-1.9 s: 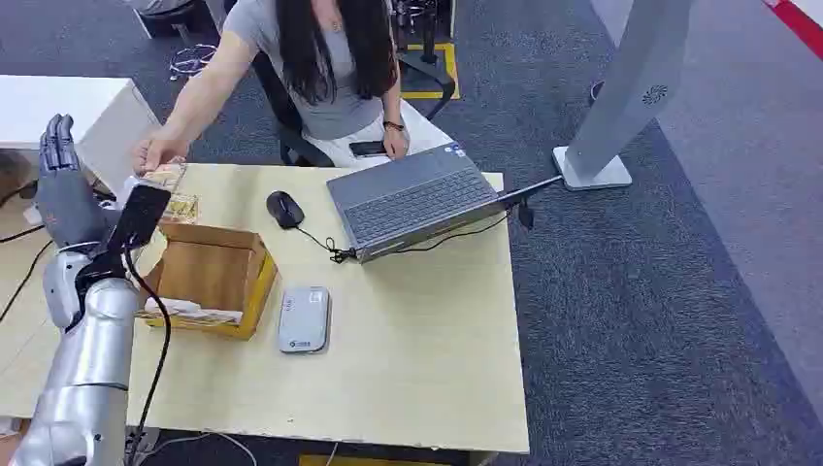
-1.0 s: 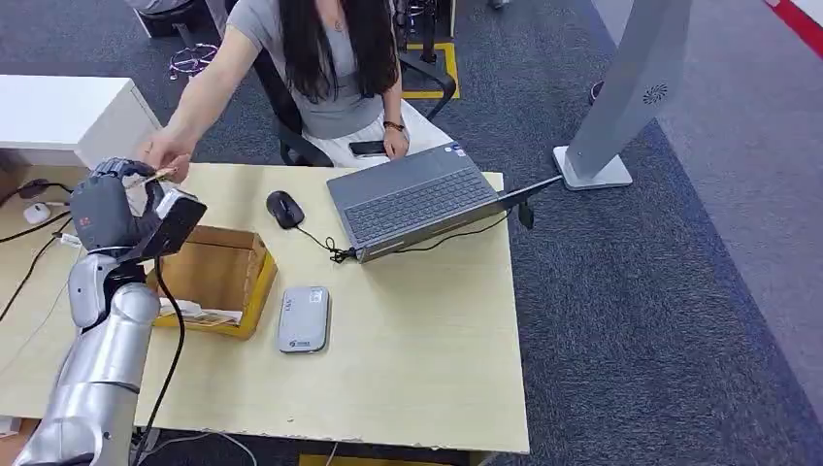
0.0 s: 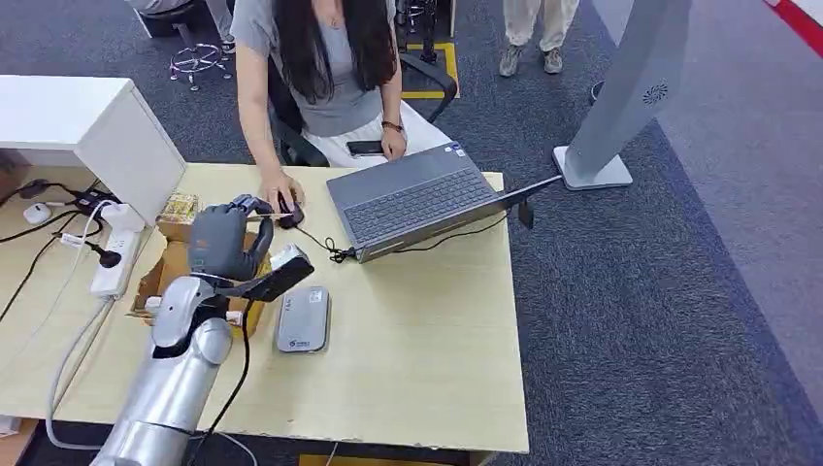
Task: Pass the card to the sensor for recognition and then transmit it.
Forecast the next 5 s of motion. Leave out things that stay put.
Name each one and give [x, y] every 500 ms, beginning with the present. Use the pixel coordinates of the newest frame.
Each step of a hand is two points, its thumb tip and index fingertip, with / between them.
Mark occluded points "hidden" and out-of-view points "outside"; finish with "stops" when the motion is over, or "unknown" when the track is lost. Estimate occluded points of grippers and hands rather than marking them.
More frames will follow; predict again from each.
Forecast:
small printed card: [265, 216] [291, 260] [291, 286] [273, 254] [226, 136] [218, 139] [220, 174] [238, 206] stops
five-fingered robot hand: [267, 220]/[266, 207] [292, 262]/[292, 248] [291, 290]/[291, 274] [271, 259]/[270, 242] [222, 140]/[218, 122] [218, 138]/[202, 89] [226, 166]/[195, 77] [216, 325]/[195, 248] [183, 366]/[170, 288] [188, 359]/[179, 283] [204, 348]/[197, 275]
seated person's left hand (as seen): [302, 202]/[276, 214] [301, 200]/[277, 216] [299, 194]/[273, 214] [285, 180]/[262, 200] [253, 154]/[243, 168] [241, 160]/[231, 167] [233, 174]/[221, 174] [285, 189]/[268, 198] [300, 197]/[286, 209] stops

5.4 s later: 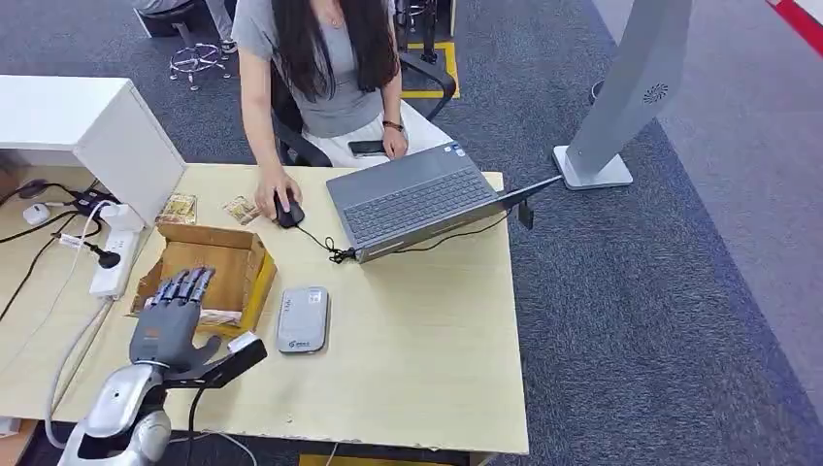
small printed card: [210, 317] [210, 325] [212, 326] [199, 201] [215, 89] [222, 133] [229, 177] [237, 221] stops
yellow cardboard box: [204, 281] [201, 288] [198, 295] stops
five-fingered robot hand: [216, 339]/[211, 269] [220, 331]/[217, 292] [222, 319]/[221, 305] [206, 196]/[201, 182] [221, 89]/[211, 64] outside outside outside outside outside outside
seated person's left hand (as seen): [301, 200]/[285, 211] [300, 200]/[284, 211] [301, 200]/[284, 211] [294, 188]/[276, 206] [239, 127]/[233, 140] [256, 150]/[249, 161] [273, 173]/[264, 182] [291, 196]/[280, 203] stops

